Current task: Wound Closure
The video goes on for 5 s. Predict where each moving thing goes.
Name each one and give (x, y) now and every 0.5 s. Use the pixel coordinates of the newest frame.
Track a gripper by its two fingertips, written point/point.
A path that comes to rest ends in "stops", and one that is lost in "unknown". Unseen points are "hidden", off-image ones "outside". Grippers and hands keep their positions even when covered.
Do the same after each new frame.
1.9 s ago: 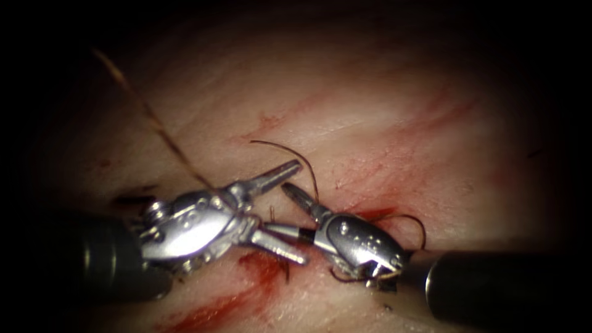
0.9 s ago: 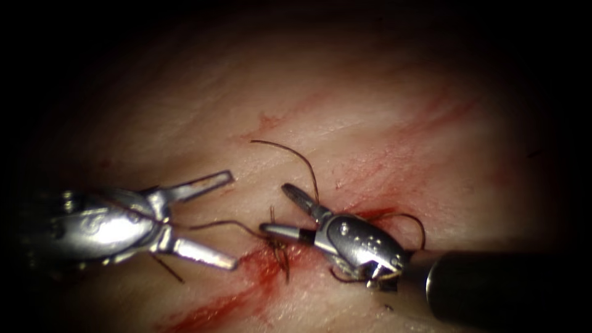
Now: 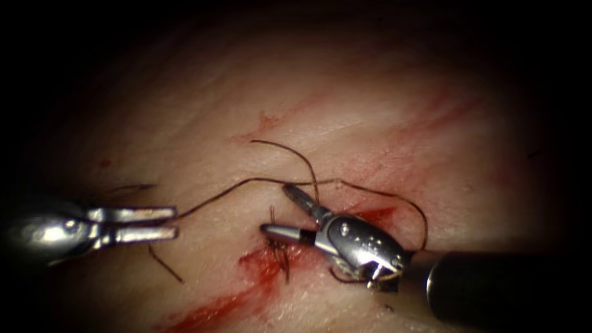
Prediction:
brown suture thread: (261, 202) (263, 197) (264, 203) (264, 213) (264, 236) (273, 236) (268, 221) (267, 237) (264, 239) (266, 229) (264, 196)
curved suture needle: (113, 203) (113, 202) (110, 205) (107, 209) (121, 218) (132, 219) (113, 210) (115, 227) (121, 222) (130, 210) (141, 196)
left gripper: (176, 212)/(176, 233) (190, 211)/(190, 229) (195, 234)/(195, 250) (197, 266)/(197, 280) outside outside (223, 300)/(222, 316) (236, 325)/(235, 332) outside outside (310, 180)/(310, 212)
right gripper: (285, 187)/(261, 228) (286, 186)/(262, 228) (303, 173)/(278, 217) (327, 154)/(301, 203) (316, 159)/(295, 203) (316, 154)/(294, 198) (320, 159)/(298, 206) (311, 170)/(295, 220) (307, 177)/(289, 219) (310, 183)/(292, 225) (311, 190)/(294, 232)

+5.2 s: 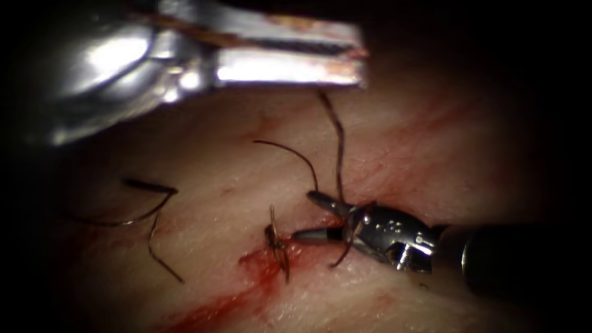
brown suture thread: (254, 143) (268, 148) (273, 148) (275, 148) (278, 148) (301, 152) (301, 148) (284, 159) (275, 191) (279, 205) (284, 185)
curved suture needle: (148, 186) (135, 166) (131, 160) (125, 156) (118, 153) (128, 139) (130, 142) (130, 143) hidden (116, 161) (99, 166)
left gripper: (361, 37)/(364, 72) outside outside outside outside (382, 25)/(384, 34) (371, 68)/(373, 77) (346, 103)/(348, 111) (291, 146)/(295, 156) (248, 170)/(253, 181) outside
right gripper: (309, 194)/(291, 237) (301, 209)/(285, 254) (290, 210)/(278, 259) (287, 209)/(273, 260) (283, 207)/(269, 262) (282, 204)/(267, 258) (280, 186)/(262, 242) (274, 162)/(254, 218) (289, 154)/(267, 206) (298, 157)/(276, 208) (305, 167)/(286, 217)

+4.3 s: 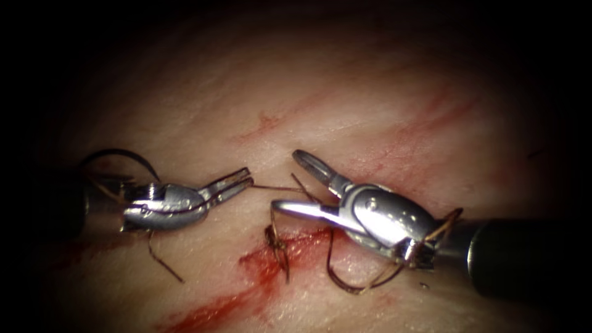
brown suture thread: (278, 213) (282, 193) (287, 173) (291, 153) (285, 155) (282, 155) (285, 167) (287, 178) (278, 187) (276, 184) (278, 180)
curved suture needle: (123, 159) (106, 164) (89, 168) (72, 173) (69, 176) (68, 176) (68, 176) (66, 178) (62, 181) stops
right gripper: (295, 154)/(272, 204) (302, 163)/(282, 214) (310, 173)/(292, 223) (317, 183)/(302, 232) (306, 165)/(289, 208) (297, 179)/(291, 191) (299, 64)/(294, 78) (309, 34)/(298, 63) (360, 79)/(349, 118) (357, 136)/(353, 175) (313, 167)/(315, 207)

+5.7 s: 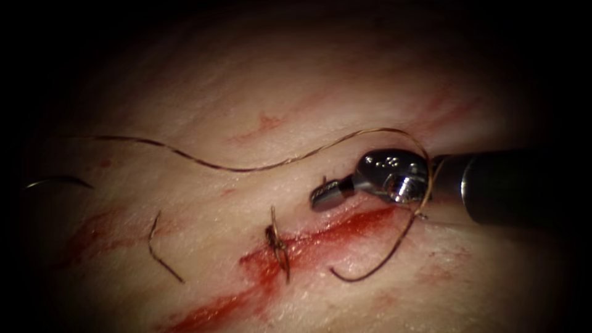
brown suture thread: (278, 178) (270, 184) (266, 172) (264, 158) (273, 169) (283, 180) (290, 177) (296, 163) (296, 157) (287, 157) (282, 163)
curved suture needle: (59, 181) (60, 181) (61, 180) (63, 179) (63, 179) (63, 179) hidden hidden hidden (91, 141) (104, 140)
left gripper: outside outside outside (75, 138)/(81, 156) (117, 168)/(120, 186) (177, 208)/(178, 226) (227, 199)/(227, 216) (271, 157)/(271, 172) (309, 141)/(309, 155) (327, 168)/(327, 179) (326, 236)/(328, 247)
right gripper: (311, 195)/(313, 206) (311, 132)/(313, 143) outside outside outside (451, 166)/(456, 210) (407, 161)/(412, 206) (333, 152)/(339, 199) (320, 169)/(326, 221) (324, 177)/(328, 231) (315, 167)/(314, 217)

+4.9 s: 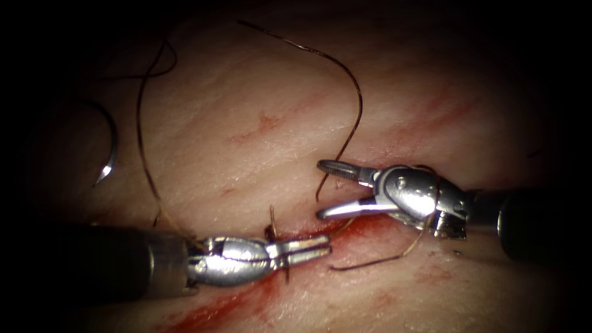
brown suture thread: (282, 162) (282, 166) (264, 153) (264, 148) (252, 156) (242, 163) (233, 170) (231, 171) (217, 185) stops
curved suture needle: (105, 139) (102, 144) (100, 143) (96, 139) (96, 140) (96, 141) (95, 141) (92, 140) (89, 142) stops
left gripper: (328, 240)/(330, 250) (318, 222)/(319, 236) (327, 150)/(328, 165) (330, 158)/(331, 170) (322, 191)/(323, 203) (310, 201)/(312, 213) (298, 205)/(300, 218) (278, 214)/(280, 226) (267, 207)/(270, 220) (263, 203)/(265, 216) (262, 210)/(265, 222)
right gripper: (318, 164)/(317, 215) (301, 181)/(299, 228) (278, 211)/(278, 263) (288, 209)/(290, 263) (291, 185)/(289, 237) (288, 154)/(277, 204) (284, 122)/(263, 169) (275, 109)/(253, 152) (237, 110)/(217, 149) (233, 128)/(219, 166) (223, 134)/(218, 144)

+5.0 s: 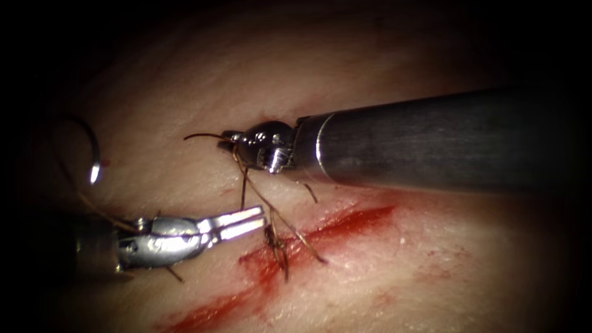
brown suture thread: (213, 185) (217, 187) (244, 170) (287, 163) (308, 174) (315, 184) (320, 182) (326, 180) (326, 180) (314, 185) (314, 185)
left gripper: (262, 210)/(265, 222) (265, 219)/(266, 232) (249, 134)/(251, 146) (265, 43)/(267, 54) (286, 0)/(289, 6) outside outside outside outside outside outside
right gripper: (223, 134)/(218, 144) (240, 137)/(236, 149) (334, 183)/(328, 196) (352, 232)/(346, 245) (339, 264)/(333, 276) outside outside outside outside outside (314, 314)/(310, 332)

